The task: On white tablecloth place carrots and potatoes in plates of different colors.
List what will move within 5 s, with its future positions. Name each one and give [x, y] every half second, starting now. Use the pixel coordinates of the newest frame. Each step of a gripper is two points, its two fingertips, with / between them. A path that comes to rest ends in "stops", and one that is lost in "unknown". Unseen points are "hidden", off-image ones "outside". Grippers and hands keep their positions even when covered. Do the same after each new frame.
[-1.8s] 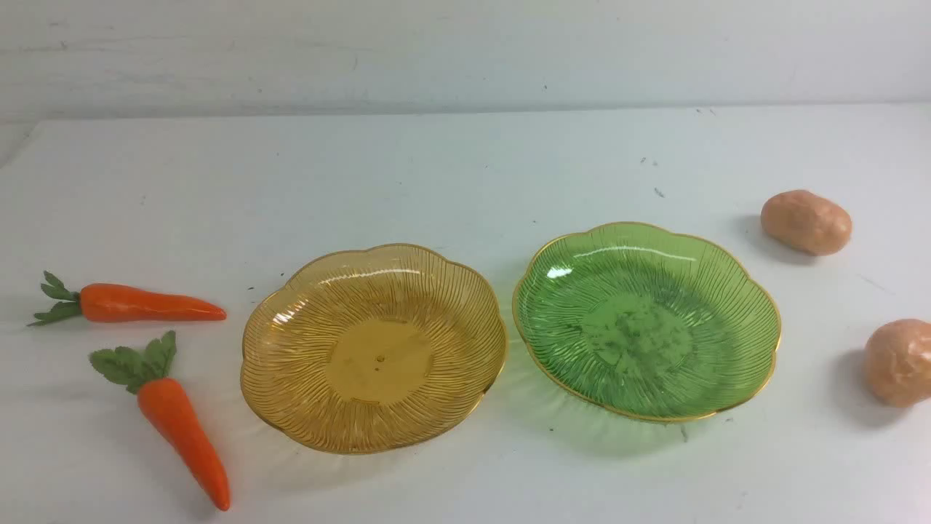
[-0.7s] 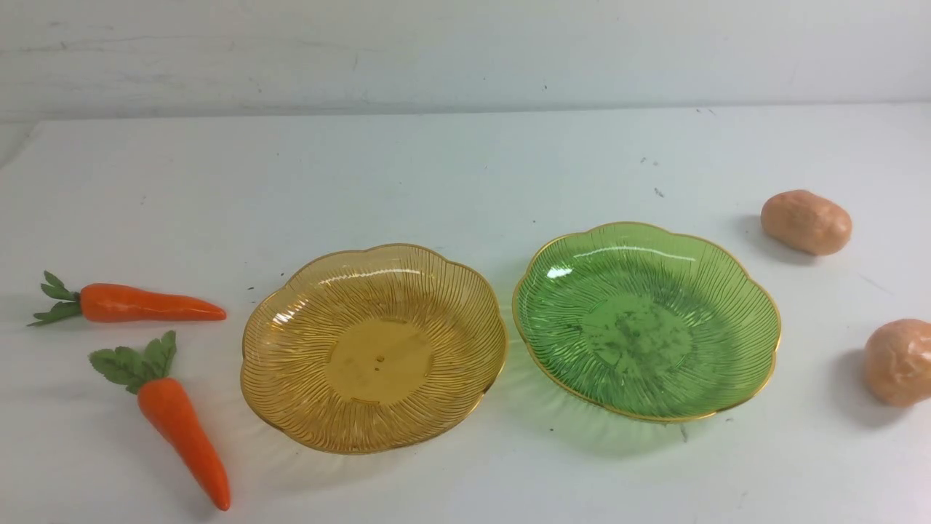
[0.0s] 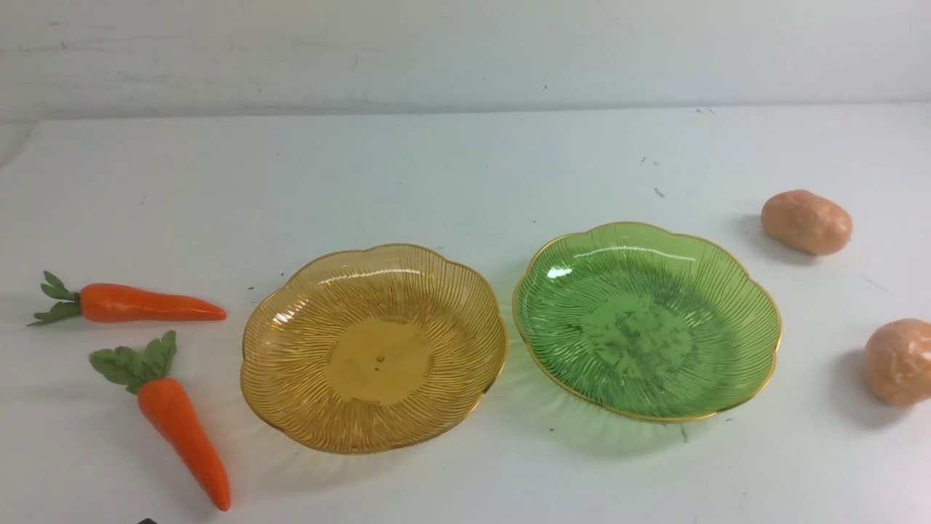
orange carrot with green leaves: [173, 422] [173, 422] [173, 422] [173, 404] [172, 360] [171, 316] [278, 318] [356, 333] stops
robot's left gripper: outside [85, 473]/[85, 473] [214, 505]/[214, 505] [155, 427]/[174, 421] [128, 434]/[190, 413] [123, 362]/[155, 355] [311, 300]/[354, 292] [237, 229]/[273, 226] [62, 290]/[64, 289] [111, 288]/[131, 277] [135, 342]/[175, 294]
robot's right gripper: outside outside outside outside [924, 483]/[924, 483] [918, 480]/[918, 480] [919, 487]/[919, 487] stops

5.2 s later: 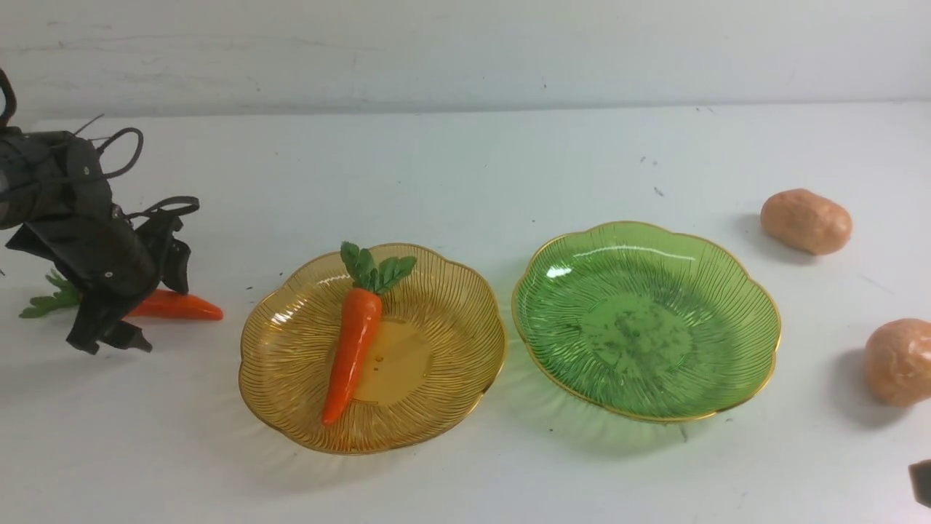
orange carrot with green leaves: [125, 301] [120, 297] [165, 259] [373, 299] [452, 316] stops
light brown potato: [902, 361] [902, 361] [902, 361] [902, 361] [902, 361] [902, 361] [902, 361] [902, 363] [903, 347] [868, 284] [683, 289]
robot's left gripper: [150, 342]/[180, 292] [158, 334]/[182, 295] [135, 270]/[155, 263] [355, 303]/[379, 306] [375, 304]/[421, 322] [283, 335]/[286, 336] [228, 448]/[230, 449] [236, 450]/[238, 451] [236, 450]/[238, 451] [243, 451]/[244, 452] [248, 443]/[250, 444]
robot's right gripper: [920, 487]/[920, 487] [919, 480]/[919, 480] [916, 452]/[916, 452] [916, 440]/[916, 440] [918, 455]/[918, 455] outside [899, 315]/outside [857, 368]/outside [863, 387]/outside [817, 299]/[886, 297] [644, 327]/[699, 313]

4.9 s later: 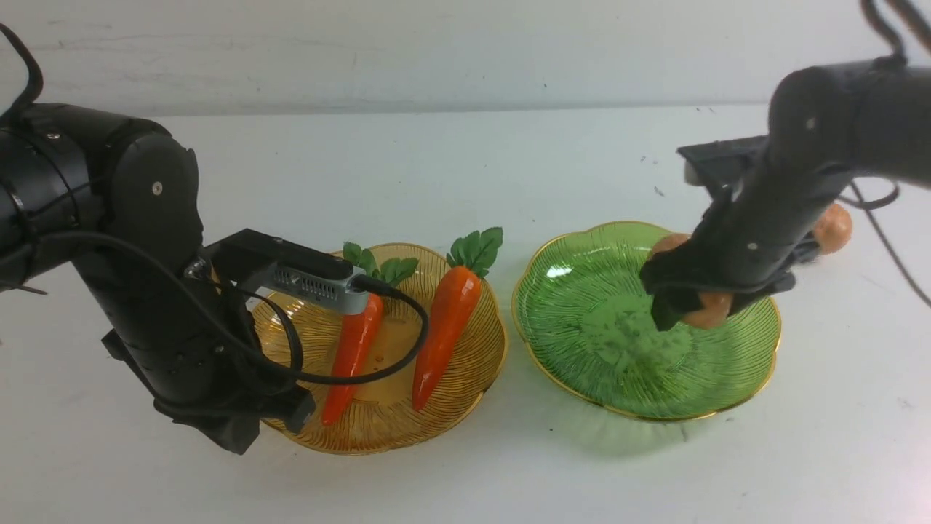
light brown potato: [691, 281] [650, 321] [656, 328] [654, 322] [654, 324] [657, 323] [659, 322] [659, 322] [658, 322] [643, 317] [629, 314]
light brown potato: [806, 221] [806, 221] [806, 221] [806, 221] [804, 215] [811, 188] [822, 156] [723, 253] [697, 285] [713, 341] [717, 321]
robot's right gripper: [680, 321]/[736, 311] [641, 298]/[710, 275] [824, 186]/[832, 185] [768, 219]/[834, 213] [761, 224]/[821, 213] [772, 218]/[820, 209] [773, 128]/[828, 136] [687, 259]/[740, 263] [663, 280]/[718, 274] [673, 272]/[745, 265] [781, 200]/[826, 194]

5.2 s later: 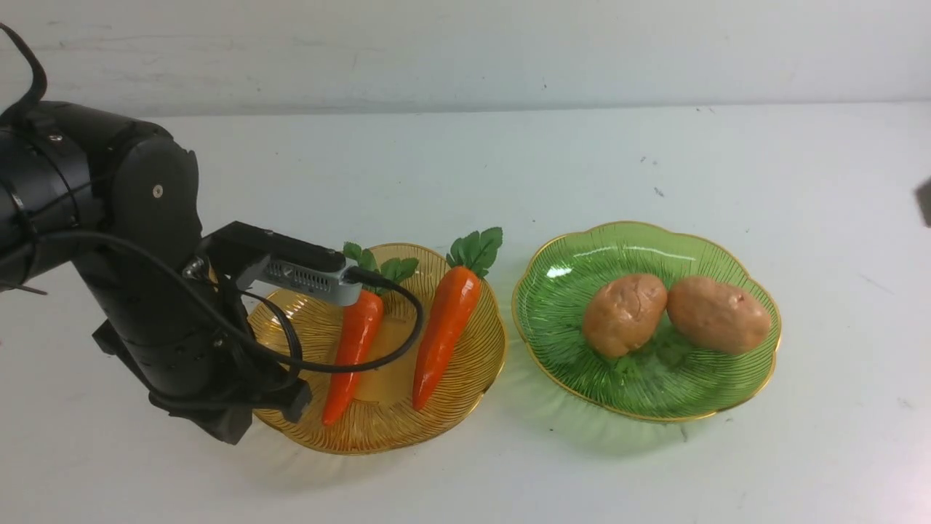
robot's left gripper: [240, 433]/[243, 433] [240, 433]/[242, 434] [238, 436]/[240, 437] [238, 436]/[240, 437] [238, 436]/[240, 437] [232, 443]/[234, 444] [182, 404]/[184, 405] [128, 489]/[130, 490] [106, 491]/[108, 492] [72, 511]/[75, 512] outside
robot's right gripper: [882, 202]/[904, 198] outside outside outside outside outside outside stops

